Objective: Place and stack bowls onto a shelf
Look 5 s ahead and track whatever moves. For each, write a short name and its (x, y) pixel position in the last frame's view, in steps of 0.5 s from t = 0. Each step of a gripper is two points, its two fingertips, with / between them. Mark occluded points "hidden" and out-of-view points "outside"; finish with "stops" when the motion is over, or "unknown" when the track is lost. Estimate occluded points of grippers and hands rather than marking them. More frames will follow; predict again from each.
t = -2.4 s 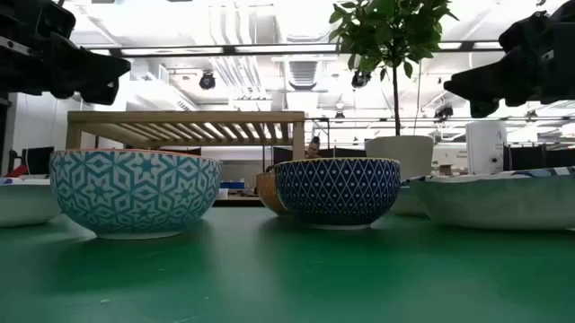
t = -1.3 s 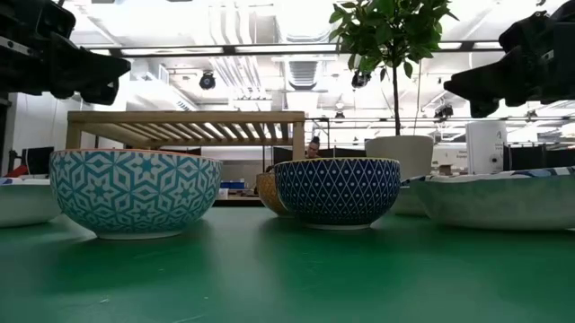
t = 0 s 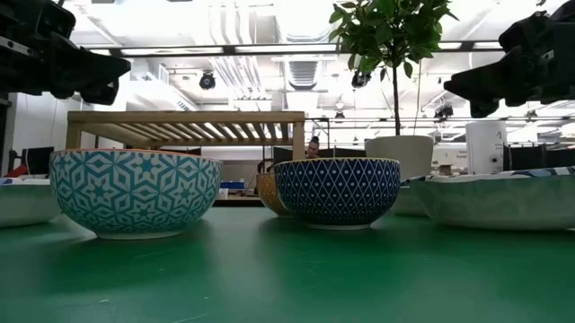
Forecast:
robot's left gripper: (125, 67)/(125, 67) (125, 66)/(125, 66) (125, 66)/(125, 66) (125, 67)/(125, 67) (125, 66)/(125, 66) (125, 66)/(125, 66) (125, 66)/(125, 66) (125, 66)/(125, 66) outside outside outside
robot's right gripper: (448, 92)/(443, 96) (448, 92)/(443, 96) (449, 92)/(443, 96) (448, 92)/(443, 96) (448, 92)/(443, 96) (448, 92)/(443, 96) (448, 92)/(443, 96) (448, 92)/(443, 96) (447, 60)/(441, 70) (454, 14)/(445, 26) outside/(400, 5)

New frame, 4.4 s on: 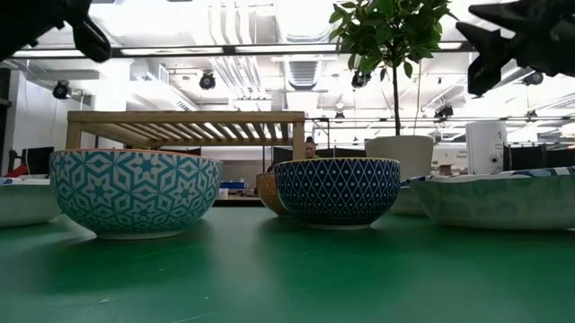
robot's left gripper: outside outside (145, 26)/(145, 26) (146, 50)/(146, 50) (154, 39)/(154, 39) (154, 35)/(154, 35) (158, 35)/(158, 35) (164, 45)/(164, 45) stops
robot's right gripper: (455, 24)/(447, 35) outside/(409, 8) outside/(349, 1) (304, 4)/(302, 15) (273, 38)/(274, 46) (268, 93)/(270, 99) (265, 97)/(267, 102) (251, 87)/(254, 92) (237, 75)/(241, 81) (236, 74)/(239, 80) (221, 58)/(226, 66)

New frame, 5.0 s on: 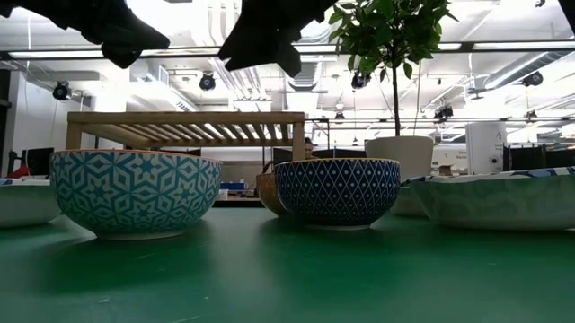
orange patterned bowl: (295, 195) (295, 195) (295, 195) (295, 195) (295, 195) (292, 195) (282, 157) (251, 62) (240, 39) (254, 77) (254, 97)
robot's left gripper: (165, 43)/(165, 43) (166, 40)/(166, 40) (167, 38)/(167, 38) (167, 38)/(167, 38) (167, 40)/(167, 40) (167, 41)/(167, 41) (167, 41)/(167, 41) (167, 40)/(167, 40) (146, 21)/(146, 21) (136, 14)/(136, 14) (136, 15)/(136, 15)
robot's right gripper: (221, 58)/(226, 66) (217, 41)/(220, 48) (237, 48)/(242, 53) (250, 105)/(258, 108) (273, 186)/(281, 180) (274, 185)/(275, 185) (270, 145)/(270, 145) (247, 20)/(247, 20) (224, 2)/(224, 2) (242, 75)/(242, 75) (243, 95)/(243, 95)

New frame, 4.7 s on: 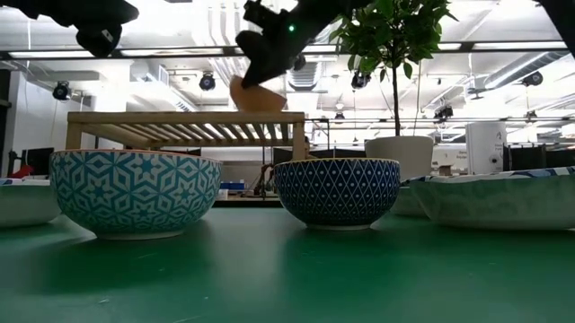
orange patterned bowl: (258, 96) (252, 98) (246, 101) stops
shallow white bowl: (7, 202) (7, 202) (7, 202) (7, 202) (7, 202) (7, 202) (7, 202) (19, 154) (31, 107) (43, 59) (132, 53)
robot's left gripper: (136, 14)/(136, 14) (136, 15)/(136, 15) (137, 17)/(137, 17) (144, 35)/(144, 35) (110, 11)/(110, 11) outside outside outside outside outside (142, 1)/(142, 1)
robot's right gripper: (244, 86)/(245, 86) (242, 94)/(243, 94) (236, 88)/(245, 86) (268, 39)/(270, 44) outside outside outside outside outside outside outside

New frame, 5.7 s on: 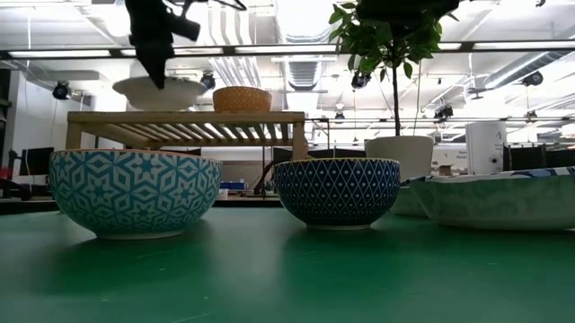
shallow white bowl: (160, 93) (158, 100) (157, 106) stops
navy patterned bowl: (338, 193) (338, 193) (338, 193) (338, 193) (338, 193) (338, 193) (338, 193) (339, 192) (335, 181) (305, 128) (276, 74)
robot's left gripper: (160, 86)/(160, 86) (160, 101)/(160, 101) (161, 98)/(162, 102) (163, 62)/(167, 59) outside (148, 21)/(140, 4) (138, 20)/(127, 1) (138, 19)/outside (140, 14)/outside (141, 7)/outside (142, 4)/outside
robot's right gripper: (362, 7)/(358, 12) (362, 7)/(358, 12) (358, 13)/(355, 17) (349, 8)/(348, 14) (332, 47)/(332, 52) (344, 97)/(343, 102) (347, 149)/(346, 152) (352, 186)/(351, 187) (349, 180)/(349, 180) (274, 16)/(274, 17) outside

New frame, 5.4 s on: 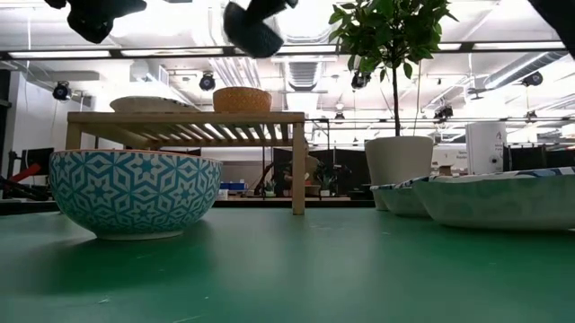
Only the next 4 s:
navy patterned bowl: (252, 31) (247, 62) (245, 73) (244, 78) stops
robot's left gripper: (142, 3)/outside (143, 3)/outside (143, 3)/outside (143, 3)/outside (142, 3)/outside (142, 3)/outside (146, 17)/outside (157, 12)/outside (157, 1)/outside
robot's right gripper: (245, 28)/(245, 28) (240, 61)/(240, 61) (237, 73)/(237, 73) (237, 74)/(239, 74) (228, 46)/(231, 47) (194, 14)/(195, 17) (170, 1)/(170, 2) outside (211, 37)/(211, 37)

